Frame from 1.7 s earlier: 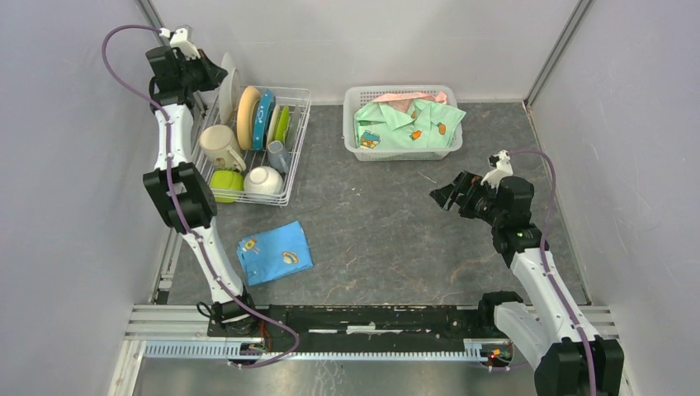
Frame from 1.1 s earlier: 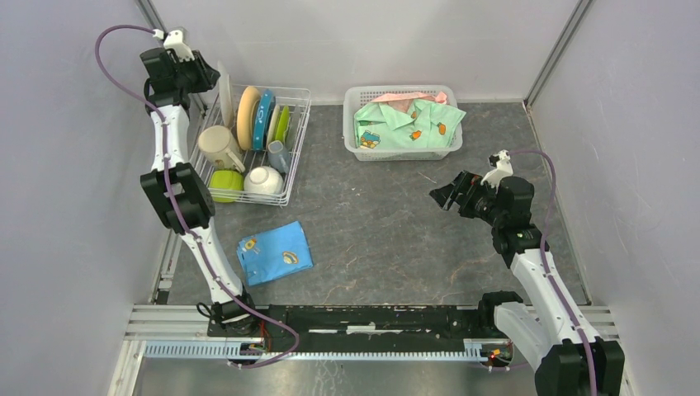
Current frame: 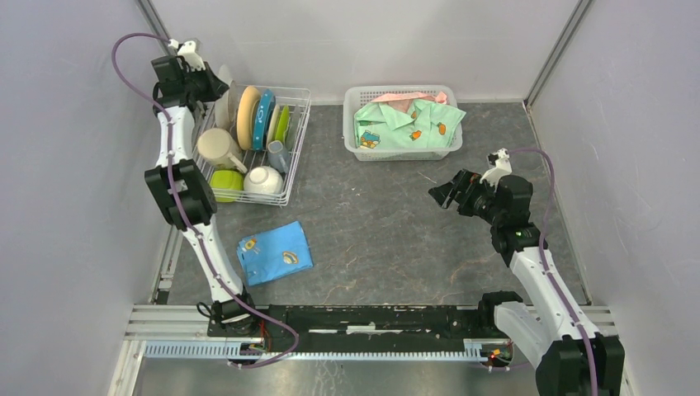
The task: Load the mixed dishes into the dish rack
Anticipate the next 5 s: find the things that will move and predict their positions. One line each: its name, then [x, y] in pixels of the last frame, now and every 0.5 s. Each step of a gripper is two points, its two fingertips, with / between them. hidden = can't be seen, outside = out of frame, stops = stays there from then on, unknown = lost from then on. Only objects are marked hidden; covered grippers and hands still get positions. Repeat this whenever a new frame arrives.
large white plate: [224, 97] [223, 99] [223, 100] [222, 102] [222, 102] [222, 103] [222, 103] [220, 104] [217, 106] [214, 108] [210, 111]
left gripper: [230, 85]/[224, 93] [230, 88]/[225, 96] [230, 90]/[225, 99] [230, 93]/[225, 103] [223, 91]/[219, 101] [217, 94]/[213, 104] [221, 131]/[214, 140] [224, 137]/[216, 146] [226, 133]/[218, 142] [222, 122]/[212, 131] [211, 104]/[198, 114]

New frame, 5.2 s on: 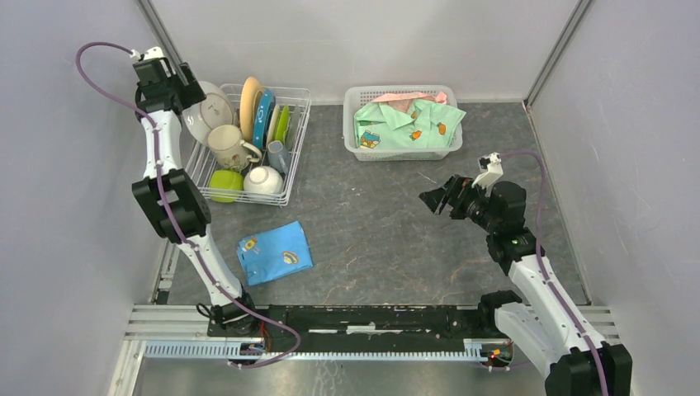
left gripper: [206, 95]/[191, 105] [211, 105]/[197, 115] [214, 112]/[200, 120] [214, 113]/[200, 121] [214, 114]/[200, 122] [214, 115]/[200, 123] [213, 114]/[200, 122] [224, 106]/[217, 119] [225, 106]/[216, 119] [223, 106]/[210, 115] [228, 91]/[214, 100]

